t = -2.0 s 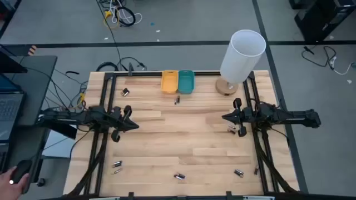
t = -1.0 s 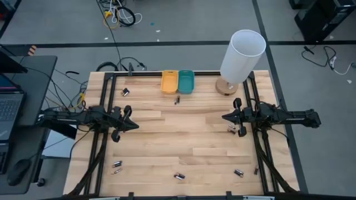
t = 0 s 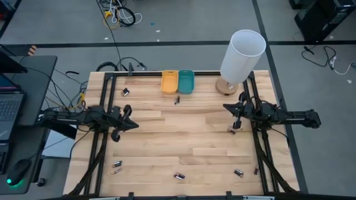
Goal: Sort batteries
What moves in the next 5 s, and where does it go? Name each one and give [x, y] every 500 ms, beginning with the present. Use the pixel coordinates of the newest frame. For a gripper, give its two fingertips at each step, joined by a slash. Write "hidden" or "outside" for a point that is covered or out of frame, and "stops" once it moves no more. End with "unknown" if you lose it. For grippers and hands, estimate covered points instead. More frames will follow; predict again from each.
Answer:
robot's left gripper: [139, 126]/[138, 127] [136, 114]/[136, 115] [138, 102]/[139, 103] [144, 103]/[144, 104] [149, 114]/[150, 116] [153, 114]/[153, 117] [160, 110]/[161, 115] [161, 103]/[163, 108] [159, 97]/[162, 101] stops
robot's right gripper: [223, 106]/[223, 106] [226, 98]/[226, 98] [216, 113]/[216, 113] [215, 108]/[215, 107] [219, 115]/[221, 113] [231, 129]/[233, 126] [231, 135]/[233, 132] [230, 135]/[231, 132] [228, 133]/[229, 133] [201, 130]/[201, 129] [188, 107]/[189, 106]

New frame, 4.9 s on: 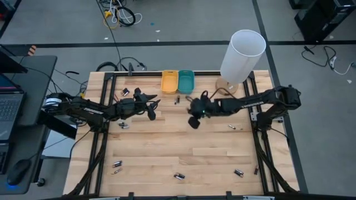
robot's left gripper: [158, 95]/[161, 100] [158, 96]/[161, 101] [158, 96]/[161, 101] [158, 98]/[160, 102] [159, 103]/[161, 107] [160, 103]/[162, 108] [159, 96]/[162, 101] stops
robot's right gripper: [189, 111]/[189, 110] [187, 93]/[187, 92] [183, 85]/[183, 84] [185, 83]/[187, 80] [193, 92]/[195, 88] [223, 118]/[226, 114] [234, 140]/[236, 136] [240, 154]/[241, 149] [245, 164]/[247, 156] [255, 173]/[258, 159] [257, 173]/[258, 159]

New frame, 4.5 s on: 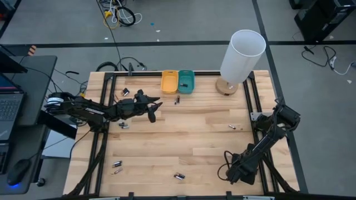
robot's right gripper: [255, 173]/[258, 159] [257, 173]/[258, 159] [262, 175]/[262, 163] [260, 175]/[261, 160] [256, 178]/[258, 162] [260, 178]/[260, 162] [262, 176]/[262, 160] [256, 180]/[254, 165] [254, 184]/[252, 170] [253, 178]/[252, 173] [250, 171]/[250, 169]

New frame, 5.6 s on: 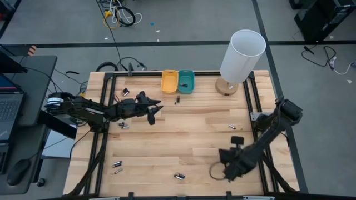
silver battery: hidden [240, 172] [240, 172] [240, 172] [240, 172] [240, 172] [240, 172] hidden hidden hidden [250, 148]
robot's right gripper: [231, 154]/[232, 153] [196, 126]/[196, 124] [181, 91]/[182, 90] [184, 81]/[185, 80] [183, 84]/[187, 81] [203, 121]/[205, 116] [232, 164]/[233, 159] [238, 177]/[239, 174] [240, 180]/[242, 177] [244, 177]/[245, 173] [244, 170]/[244, 166]

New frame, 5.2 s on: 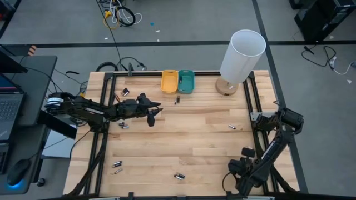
slim silver battery: [175, 101] [175, 101] [175, 101] [175, 101] [175, 101] [175, 101] [175, 101] [175, 101] [173, 100] [171, 98] [169, 96]
robot's right gripper: [242, 168]/[242, 164] [238, 168]/[238, 165] [218, 153]/[218, 153] [185, 113]/[186, 112] [184, 82]/[185, 81] [182, 83]/[184, 81] [176, 99]/[177, 95] [178, 101]/[178, 100] [178, 101]/[178, 101] [175, 101]/[175, 101] [177, 99]/[177, 99]

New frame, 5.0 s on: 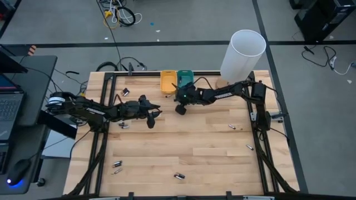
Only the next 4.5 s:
robot's left gripper: [161, 107]/[163, 111] [161, 107]/[162, 111] [161, 109]/[163, 113] [161, 108]/[163, 113] [161, 108]/[163, 112] [161, 108]/[163, 113] [161, 108]/[163, 113] [163, 117]/[163, 122] [167, 141]/[164, 147] [167, 159]/[163, 164]
robot's right gripper: [177, 99]/[177, 99] [181, 111]/[181, 111] [198, 104]/[201, 101] [204, 109]/[210, 105] [200, 109]/[201, 108] [184, 84]/[185, 83] [183, 86]/[186, 82] [184, 134]/[183, 130] [185, 159]/[184, 155] [187, 171]/[186, 166]

